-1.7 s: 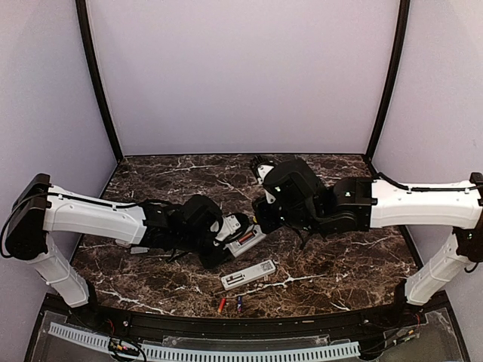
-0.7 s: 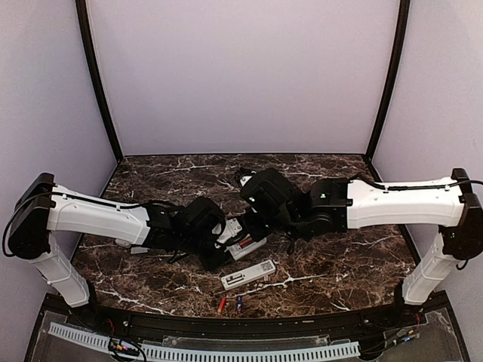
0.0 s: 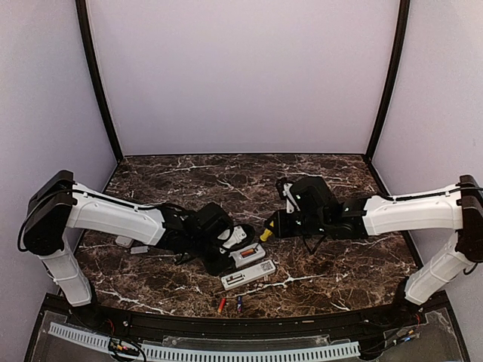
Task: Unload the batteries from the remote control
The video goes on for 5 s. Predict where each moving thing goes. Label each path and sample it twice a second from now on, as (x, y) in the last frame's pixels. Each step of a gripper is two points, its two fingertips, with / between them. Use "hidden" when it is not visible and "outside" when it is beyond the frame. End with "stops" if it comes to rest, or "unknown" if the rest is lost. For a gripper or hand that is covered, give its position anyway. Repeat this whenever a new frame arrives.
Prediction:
white remote with batteries: (244, 256) (244, 256) (244, 256) (242, 253) (237, 257) (233, 261) (231, 267) (231, 267) (232, 266) (227, 265) (224, 264)
yellow-handled screwdriver: (266, 233) (266, 229) (268, 226) (283, 222) (286, 218) (287, 216) (285, 218) stops
robot's left gripper: (226, 255)/(234, 268) (226, 258)/(234, 271) (226, 258)/(233, 271) (223, 253)/(231, 264) (219, 244)/(228, 253) (213, 266)/(221, 273) (206, 257)/(221, 271) (204, 267)/(217, 284) (208, 273)/(219, 284) (198, 266)/(211, 273) (190, 268)/(210, 273)
robot's right gripper: (266, 224)/(270, 224) (269, 216)/(272, 217) (266, 217)/(269, 218) (284, 211)/(288, 212) (292, 203)/(295, 203) (290, 205)/(294, 205) (287, 207)/(290, 207) (288, 210)/(291, 210) stops

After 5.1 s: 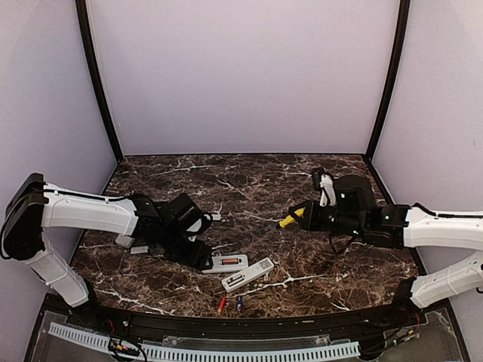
white remote with batteries: (224, 264) (224, 264) (225, 264) (230, 265) (235, 265) (235, 265) (235, 265) (234, 266) (229, 268) (227, 269) (225, 270)
robot's left gripper: (191, 261)/(212, 266) (208, 255)/(226, 261) (209, 270)/(225, 275) (219, 275)/(234, 278) (222, 261)/(239, 266) (222, 231)/(242, 238) (225, 232)/(246, 242) (225, 237)/(245, 248) (211, 239)/(231, 251) (195, 247)/(216, 259) (189, 245)/(210, 259)

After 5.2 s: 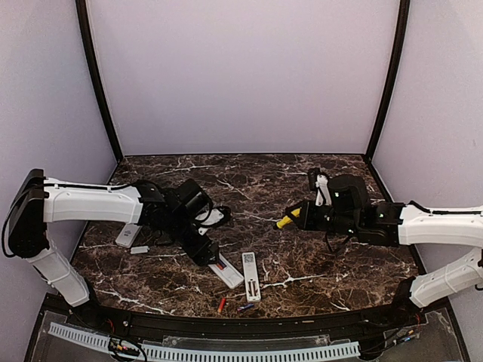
white remote with batteries: (224, 270) (224, 271) (223, 272) (220, 273) (220, 274) (220, 275) (221, 256) (230, 248) stops
yellow-handled screwdriver: (286, 220) (289, 218) (291, 216) (290, 216) (290, 216) (289, 217) (282, 199) (279, 192) (275, 183) (259, 201) (255, 212)
robot's left gripper: (202, 244)/(218, 262) (228, 246)/(236, 265) (226, 257)/(234, 273) (210, 265)/(220, 280) (205, 268)/(215, 286) (205, 270)/(212, 284) (204, 259)/(212, 271) (216, 244)/(224, 258) (212, 221)/(232, 238) (185, 235)/(207, 235) (196, 243)/(210, 239)
robot's right gripper: (287, 211)/(291, 211) (290, 207)/(293, 208) (293, 207)/(297, 207) (293, 207)/(296, 207) (292, 207)/(295, 208) (292, 207)/(295, 208) (286, 193)/(290, 193) (282, 186)/(285, 186) (278, 173)/(281, 173) (260, 192)/(263, 192) (255, 204)/(258, 204)

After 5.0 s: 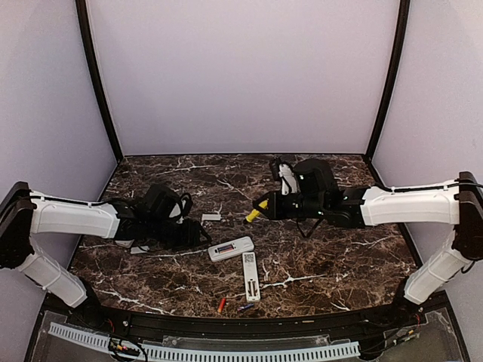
yellow-handled screwdriver: (254, 213) (251, 221) (248, 229) (246, 228) (245, 227) (247, 225) (247, 225) (244, 226) stops
robot's left gripper: (196, 244)/(211, 240) (201, 252)/(212, 249) (202, 255)/(212, 252) (206, 254)/(213, 251) stops
robot's right gripper: (254, 205)/(258, 205) (249, 217)/(253, 217) (247, 220)/(251, 219) (245, 218)/(249, 218) (244, 218)/(247, 218) (243, 218)/(246, 218) (248, 216)/(251, 217) (242, 220)/(245, 220) (245, 216)/(249, 216) (244, 218)/(248, 217) (241, 218)/(245, 217)

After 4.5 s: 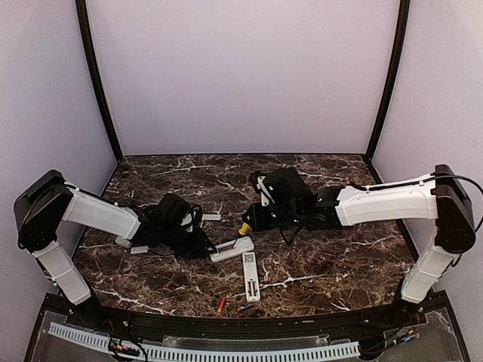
white remote with batteries: (231, 249) (232, 250) (232, 250) (232, 250) (232, 250) (232, 250) (232, 250) (229, 247) (214, 231) (208, 233) (208, 233)
yellow-handled screwdriver: (245, 226) (242, 227) (240, 228) (246, 229) (251, 230) (253, 230) (254, 230) (251, 229) (241, 221) (244, 214) (246, 202)
small white battery cover: (211, 217) (211, 217) (211, 217) (211, 217) (211, 217) (211, 217) (211, 217) (210, 216) (204, 212) hidden (202, 212)
robot's left gripper: (209, 254)/(216, 251) (209, 253)/(216, 251) (210, 253)/(216, 251) (210, 253)/(215, 251) (210, 253)/(215, 251) (210, 253)/(215, 251) (210, 253)/(215, 251) (210, 253)/(215, 251) (216, 256)/(221, 255) (199, 238)/(214, 234) (188, 231)/(203, 223)
robot's right gripper: (244, 218)/(248, 217) (240, 218)/(244, 217) (238, 219)/(242, 218) (246, 221)/(250, 222) (250, 222)/(254, 224) (253, 223)/(256, 225) (253, 223)/(256, 225) (254, 222)/(257, 224) (243, 213)/(245, 215) (249, 201)/(252, 203) (245, 199)/(249, 200)

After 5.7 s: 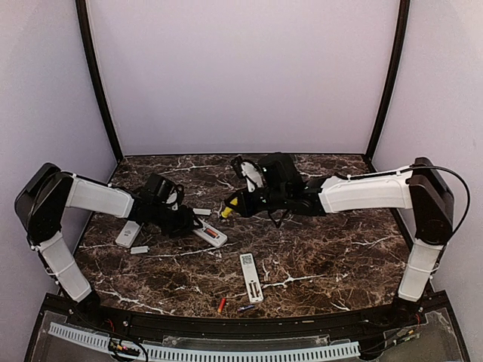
white remote with batteries: (208, 232) (208, 232) (210, 232) (220, 237) (220, 238) (220, 238) (220, 238) (220, 238) (221, 238) (224, 238) (226, 238)
yellow-handled screwdriver: (228, 210) (224, 212) (236, 209) (251, 203) (247, 208) (235, 215) (232, 216) (229, 217) (230, 218) (227, 220) (226, 222)
robot's left gripper: (190, 231)/(202, 225) (193, 228)/(202, 225) (206, 225)/(216, 222) (229, 229)/(240, 232) (196, 220)/(210, 218) (196, 232)/(206, 228) (198, 235)/(207, 232) (199, 235)/(207, 233) (200, 235)/(206, 233) (202, 235)/(207, 233) (207, 239)/(213, 238)
robot's right gripper: (226, 203)/(230, 202) (222, 206)/(225, 205) (235, 202)/(239, 201) (256, 191)/(260, 190) (250, 204)/(254, 204) (234, 205)/(238, 205) (231, 208)/(235, 209) (229, 208)/(234, 209) (232, 208)/(237, 209) stops

